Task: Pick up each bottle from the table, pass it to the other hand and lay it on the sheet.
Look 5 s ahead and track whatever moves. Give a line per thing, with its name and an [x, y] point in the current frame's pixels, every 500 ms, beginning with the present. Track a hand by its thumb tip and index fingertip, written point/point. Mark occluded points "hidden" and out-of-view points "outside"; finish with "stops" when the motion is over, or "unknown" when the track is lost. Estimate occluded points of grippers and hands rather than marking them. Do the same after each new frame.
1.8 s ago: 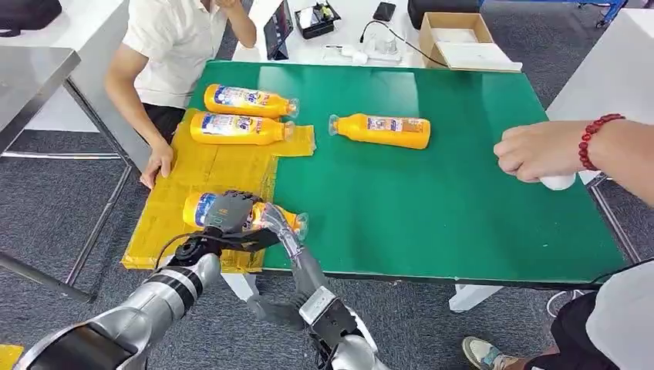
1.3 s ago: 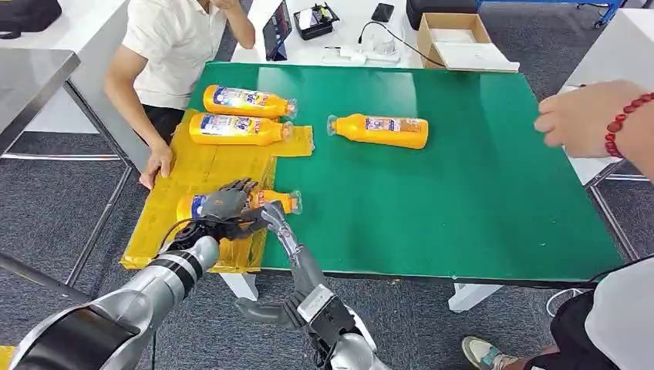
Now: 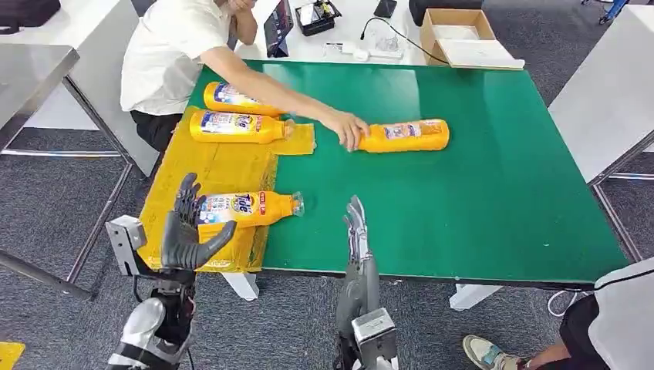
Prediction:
orange detergent bottle: [237, 210] [237, 210] [228, 204] [239, 156] [242, 150] [238, 143] stops
orange detergent bottle: [400, 136] [395, 218] [392, 219] [392, 219] [392, 219] [392, 217] [392, 216] [398, 213] [380, 208] [338, 223] [296, 237]
orange detergent bottle: [239, 129] [239, 129] [239, 129] [239, 127] [240, 125] [241, 120] stops
left robot hand: [233, 223]/[194, 174] [225, 261]/[182, 217] [243, 264]/[200, 215] [261, 249]/[216, 198] [272, 251]/[231, 197] [278, 260]/[242, 204] [282, 266]/[248, 210] [285, 264]/[252, 207] [273, 257]/[236, 210] [277, 262]/[240, 216] [281, 267]/[244, 223]
right robot hand: [344, 282]/[349, 204] [372, 270]/[392, 228] [360, 259]/[407, 204] [374, 248]/[417, 190] [370, 229]/[405, 192] [378, 232]/[405, 190] [383, 233]/[405, 190] [393, 235]/[405, 199] [386, 233]/[393, 194] [347, 250]/[353, 207] [307, 266]/[312, 219]
human hand (seated person's working hand) on the left: [360, 132]/[368, 135] [344, 202]/[350, 213] [284, 194]/[270, 216] [291, 155]/[274, 174] [290, 125]/[292, 155] [283, 117]/[288, 147] [267, 121]/[267, 153] [161, 202]/[146, 205] [151, 208]/[135, 221] stops
middle human hand (seated person's raised hand): [231, 8]/[229, 1] [241, 14]/[238, 10] [224, 7]/[219, 1] outside outside outside outside outside [202, 12]/[195, 4] [207, 9]/[201, 3] [213, 7]/[207, 1]
human hand (red bracelet) on the right: outside outside [652, 80]/[621, 63] [626, 106]/[588, 86] [628, 91]/[599, 71] [632, 89]/[611, 67] [634, 95]/[613, 77] [625, 98]/[607, 81] outside outside outside

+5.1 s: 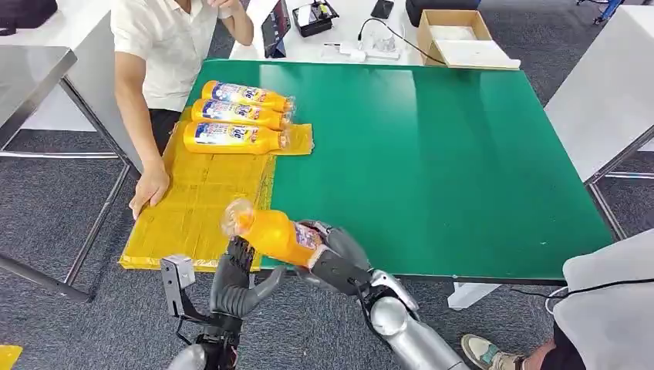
orange detergent bottle: [287, 240] [275, 253] [273, 258] [263, 254] [215, 231] [167, 202] [193, 184] [224, 204] [228, 213] [235, 214] [236, 214]
left robot hand: [282, 268]/[245, 225] [287, 266]/[254, 215] [287, 260]/[260, 214] [275, 249]/[254, 215] [240, 225]/[199, 209] [197, 194]/[143, 188] [220, 198]/[208, 152] [251, 213]/[250, 177] [256, 223]/[255, 188] [281, 227]/[270, 182] [285, 213]/[275, 177]
right robot hand: [299, 270]/[304, 222] [289, 283]/[290, 233] [281, 290]/[286, 234] [279, 294]/[287, 217] [302, 269]/[319, 196] [345, 244]/[369, 171] [366, 249]/[377, 167] [363, 249]/[369, 167] [362, 248]/[371, 171] stops
human hand (red bracelet) on the right: outside outside outside outside outside [640, 96]/[616, 138] [554, 95]/[538, 110] [531, 131]/[519, 146] [551, 150]/[542, 168] [589, 117]/[574, 138] outside

